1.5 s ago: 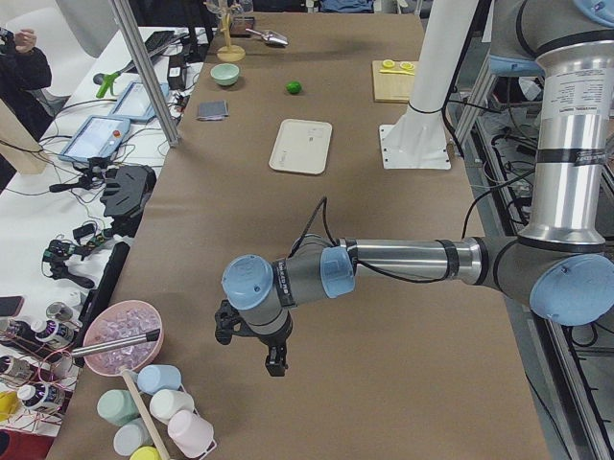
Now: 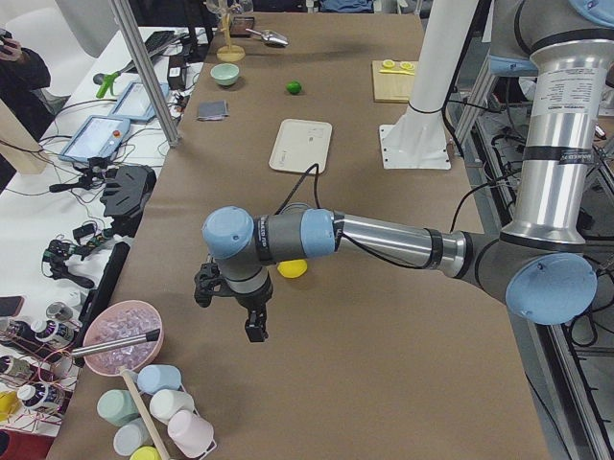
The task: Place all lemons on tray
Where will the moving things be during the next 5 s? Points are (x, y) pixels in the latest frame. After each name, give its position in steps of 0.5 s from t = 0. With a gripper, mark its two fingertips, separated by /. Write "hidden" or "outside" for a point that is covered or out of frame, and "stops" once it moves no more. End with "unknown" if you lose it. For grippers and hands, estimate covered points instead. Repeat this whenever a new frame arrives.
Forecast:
green lime: (294, 87) (294, 87) (294, 87) (294, 87) (294, 87) (294, 87) (294, 87) (294, 87) (294, 87) (289, 83) (284, 78)
left gripper: (256, 341)/(259, 333) (259, 329)/(262, 321) (262, 317)/(265, 308) (267, 295)/(269, 286) (274, 279)/(275, 269) (280, 277)/(282, 267) (287, 275)/(288, 264) (290, 277)/(290, 265) stops
right gripper: outside outside (286, 32)/(286, 29) (282, 41)/(283, 38) (280, 57)/(282, 53) (284, 71)/(287, 67) (289, 85)/(291, 81) (290, 90)/(293, 85) (291, 92)/(294, 87) (287, 87)/(290, 83) (282, 82)/(285, 77)

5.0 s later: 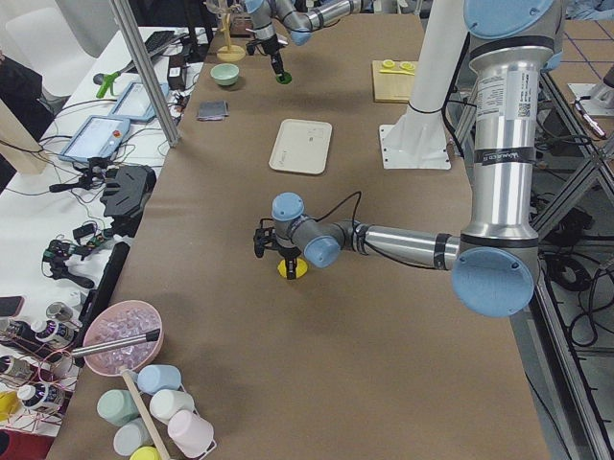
yellow lemon: (293, 267) (278, 242) (264, 216) (258, 191) (274, 169) (291, 146) (303, 131) (305, 134) (307, 138) (306, 142) (305, 144)
green lime: (284, 78) hidden hidden hidden hidden hidden (289, 129) stops
left gripper: (292, 279)/(293, 267) (276, 252)/(278, 241) (261, 226)/(263, 215) (254, 200)/(257, 190) (272, 177)/(274, 168) (290, 154)/(292, 145) (304, 138)/(305, 130) (307, 141)/(308, 133) (308, 144)/(309, 136) (304, 144)/(305, 136) (293, 169)/(294, 161)
right gripper: (282, 81)/(285, 77) (285, 93)/(288, 90) (288, 105)/(292, 103) (288, 110)/(292, 107) (282, 93)/(285, 91) (275, 77)/(278, 74) (275, 63)/(276, 59) (289, 52)/(290, 49) (301, 41)/(302, 38) (302, 27)/(303, 24) (302, 19)/(303, 16)

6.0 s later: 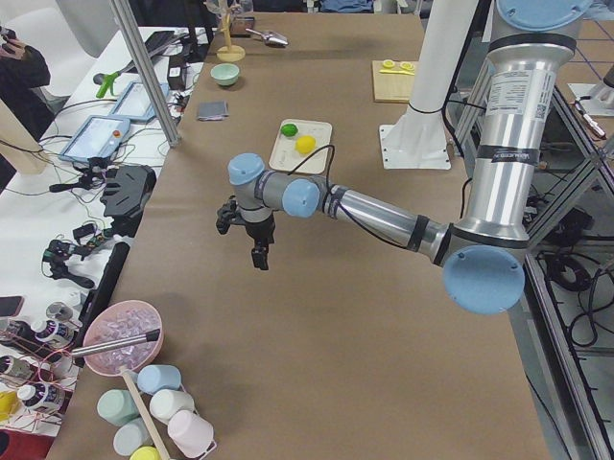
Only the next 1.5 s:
left gripper: (261, 269)/(263, 263) (265, 308)/(267, 300) (270, 346)/(272, 338) (274, 384)/(276, 376)

